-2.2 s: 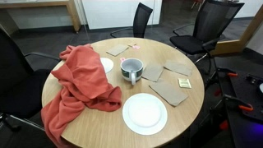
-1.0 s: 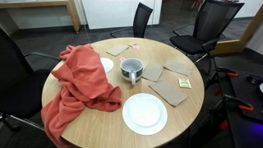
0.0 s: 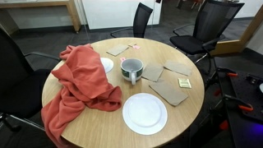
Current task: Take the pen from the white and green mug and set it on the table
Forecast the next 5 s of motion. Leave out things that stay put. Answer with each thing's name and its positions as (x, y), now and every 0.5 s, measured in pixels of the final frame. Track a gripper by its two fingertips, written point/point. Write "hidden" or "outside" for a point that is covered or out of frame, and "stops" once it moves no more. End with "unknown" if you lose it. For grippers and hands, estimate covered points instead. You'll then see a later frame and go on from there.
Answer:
gripper: (158, 2)/(176, 8) (155, 2)/(174, 8) (141, 12)/(160, 21) (136, 30)/(157, 35) (135, 32)/(156, 36) (135, 43)/(155, 45) (132, 50)/(150, 51) (127, 52)/(144, 54) (129, 59)/(138, 60) (128, 62)/(138, 62) (128, 66)/(135, 66)

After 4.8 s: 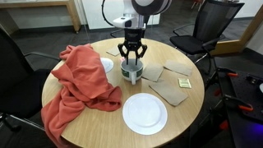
green pen: hidden hidden hidden hidden (131, 61) (136, 48) (144, 39) (150, 40) (152, 44) (152, 49) (152, 55)
gripper: (128, 64)/(136, 64) (128, 68)/(136, 68) (129, 72)/(135, 72) (130, 71)/(132, 71) (129, 64)/(132, 64) (133, 48)/(135, 49) (144, 37)/(146, 38) (149, 39)/(151, 40) (150, 45)/(152, 46) (151, 50)/(152, 51) (152, 53)/(153, 54)

